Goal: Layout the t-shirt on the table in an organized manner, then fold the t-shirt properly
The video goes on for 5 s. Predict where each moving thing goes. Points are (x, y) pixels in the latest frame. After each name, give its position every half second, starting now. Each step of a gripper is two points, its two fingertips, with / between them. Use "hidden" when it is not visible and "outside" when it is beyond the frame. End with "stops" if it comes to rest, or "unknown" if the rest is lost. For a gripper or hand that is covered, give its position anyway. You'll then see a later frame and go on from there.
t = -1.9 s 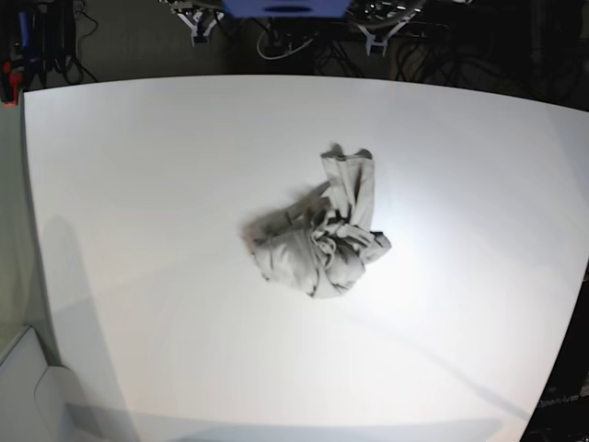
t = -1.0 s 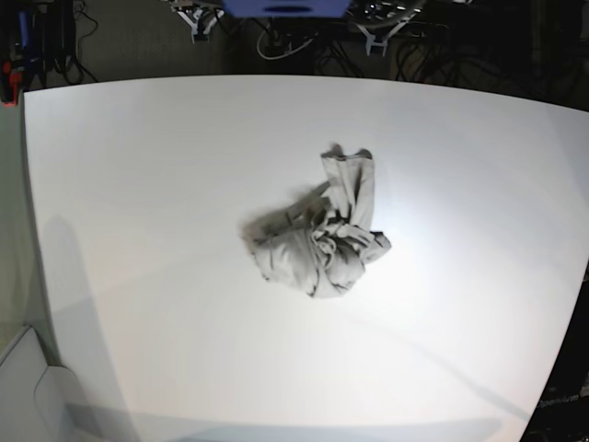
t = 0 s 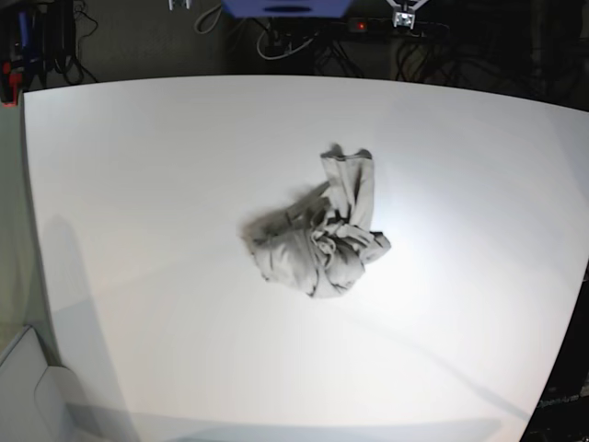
robot's left gripper: outside (407, 26)/(406, 26) (426, 87)/(426, 87) (452, 117)/(452, 117) (456, 128)/(455, 128) (485, 131)/(485, 131) stops
robot's right gripper: outside (171, 19)/(170, 19) (188, 65)/(187, 65) (253, 99)/(252, 99) (304, 140)/(303, 140) (333, 166)/(331, 168) (343, 173)/(334, 178) (342, 165)/(333, 170) (342, 167)/(333, 172) (364, 165)/(356, 170) (372, 158)/(348, 174)

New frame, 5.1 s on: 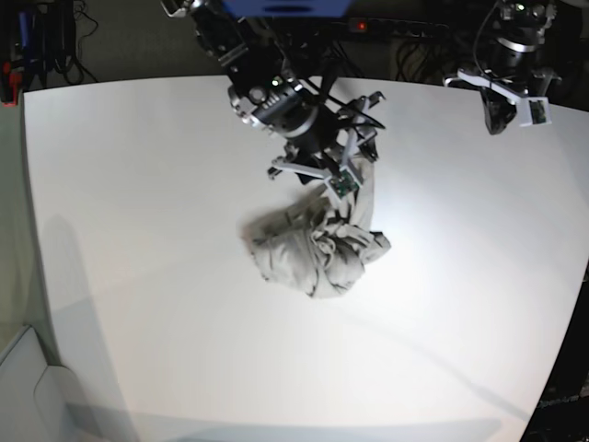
light grey t-shirt: (322, 236) (322, 236) (322, 236) (322, 236) (323, 236) (317, 237) (305, 238) (313, 262) (294, 272) (272, 265) (248, 267)
robot's left gripper: (489, 130)/(489, 130) (486, 129)/(486, 129) (488, 137)/(487, 137) (488, 143)/(488, 143) (488, 143)/(488, 143) (488, 143)/(488, 143) (488, 143)/(488, 143) (496, 136)/(496, 136) (503, 135)/(503, 135) (502, 145)/(502, 145) (504, 150)/(504, 150)
robot's right gripper: (372, 159)/(347, 176) (370, 161)/(346, 177) (365, 167)/(341, 183) (362, 165)/(339, 181) (352, 172)/(350, 173) (356, 190)/(354, 192) (326, 224)/(323, 225) (283, 265)/(281, 266) (219, 293)/(216, 294) (190, 297)/(188, 297) (152, 337)/(149, 337)

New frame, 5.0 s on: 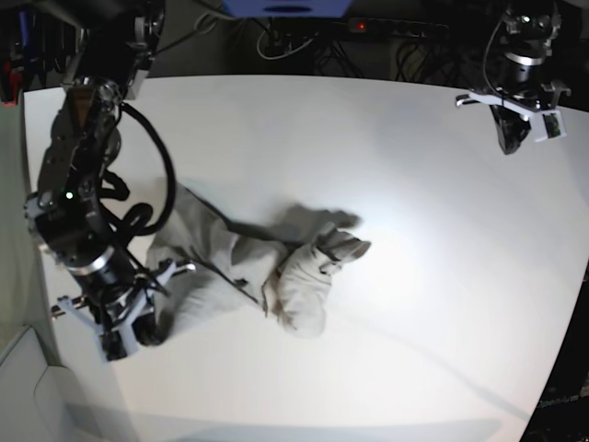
light grey t-shirt: (248, 267) (251, 290) (249, 306) (237, 295) (227, 277) (219, 273) (217, 273) (217, 273) (216, 273) (223, 265) (254, 246)
robot's left gripper: (504, 150)/(504, 150) (504, 150)/(504, 150) (503, 158)/(503, 158) (503, 160)/(503, 160) (499, 164)/(497, 165) (459, 219)/(421, 222) (377, 250)/(342, 250) (346, 257)/(311, 255) (326, 255)/(326, 255) (336, 307)/(334, 307) (454, 251)/(453, 251)
robot's right gripper: (152, 337)/(149, 337) (179, 406)/(177, 407) outside (85, 416)/(83, 416) (83, 344)/(65, 342) (54, 274)/(37, 271) (58, 259)/(40, 257) (72, 262)/(54, 260) (76, 261)/(58, 260) (80, 262)/(62, 261) (80, 268)/(62, 267)

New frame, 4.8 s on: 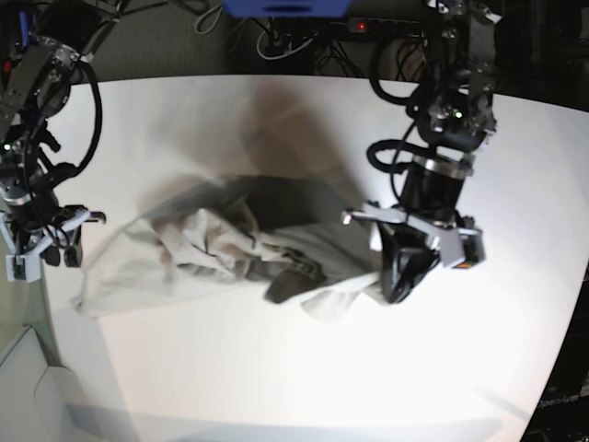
light grey t-shirt: (230, 256) (290, 230) (278, 260) (313, 234) (341, 224) (341, 224) (341, 224) (341, 224) (341, 224) (340, 224) (331, 223)
robot's left gripper: (393, 292)/(391, 292) (488, 243)/(487, 244) (407, 330)/(406, 330) (478, 183)/(477, 183) (520, 160)/(514, 162) (544, 171)/(515, 184) (536, 192)/(508, 208) stops
robot's right gripper: (80, 264)/(62, 263) (92, 276)/(73, 276) (92, 271)/(74, 271) (98, 257)/(80, 257) (141, 231)/(123, 234) (169, 225)/(139, 231) (160, 237)/(131, 239) (185, 232)/(156, 236) (201, 234)/(173, 238) (196, 233)/(184, 235) (171, 255)/(170, 255)

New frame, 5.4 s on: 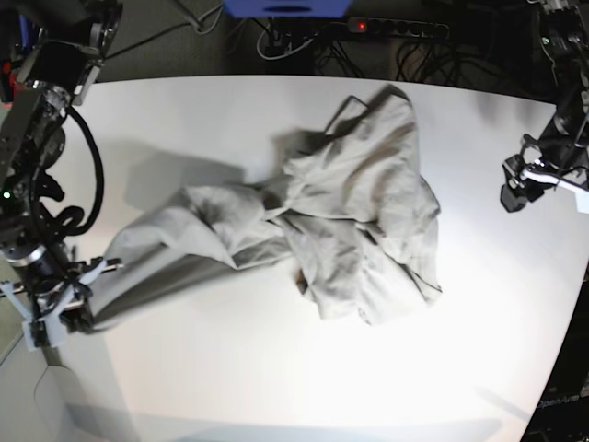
light grey t-shirt: (300, 221) (268, 223) (261, 224) (261, 224) (265, 224) (270, 225) (302, 266) (361, 304) (369, 297) (373, 288) (325, 262)
robot's left gripper: (534, 191)/(507, 207) (527, 204)/(501, 222) (467, 268)/(440, 285) (422, 278)/(391, 292) (410, 283)/(381, 300) (389, 286)/(387, 287) (421, 419)/(418, 419) outside outside (331, 407)/(328, 406) (197, 266)/(194, 264)
robot's right gripper: (89, 327)/(87, 327) (63, 294)/(61, 293) (56, 266)/(45, 264) (65, 262)/(39, 259) (66, 256)/(39, 254) (66, 256)/(40, 253) (64, 259)/(37, 256) (65, 243)/(38, 241) (61, 239)/(34, 238) (64, 234)/(36, 233) (38, 225)/(11, 223)

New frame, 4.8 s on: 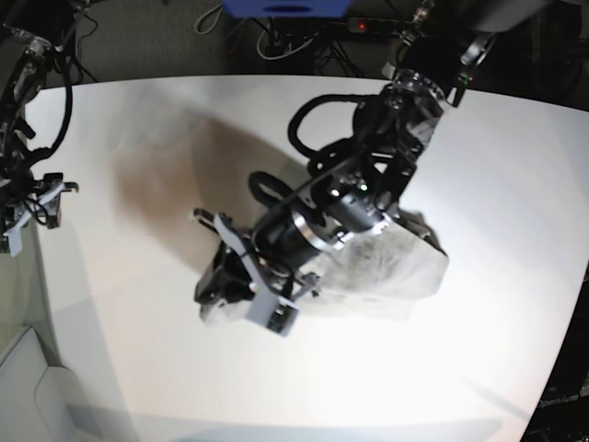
light grey t-shirt: (339, 267) (306, 254) (296, 243) (283, 232) (283, 232) (283, 232) (283, 232) (283, 232) (283, 232) (281, 230) (278, 226)
robot's left gripper: (202, 292)/(199, 290) (198, 204)/(195, 201) (222, 163)/(210, 150) (290, 225)/(234, 191) (440, 253)/(393, 272) (446, 253)/(403, 277) (452, 248)/(413, 273) (447, 262)/(408, 286) (435, 272)/(419, 282) (426, 288)/(424, 288) (380, 299)/(379, 299)
robot's right gripper: (60, 225)/(32, 225) (20, 226)/outside (21, 227)/outside (40, 230)/(13, 228) (51, 226)/(23, 228) (50, 231)/(23, 232) (51, 230)/(23, 232) (52, 229)/(25, 230) (52, 229)/(24, 230) (51, 230)/(24, 232) (39, 245)/(11, 247)

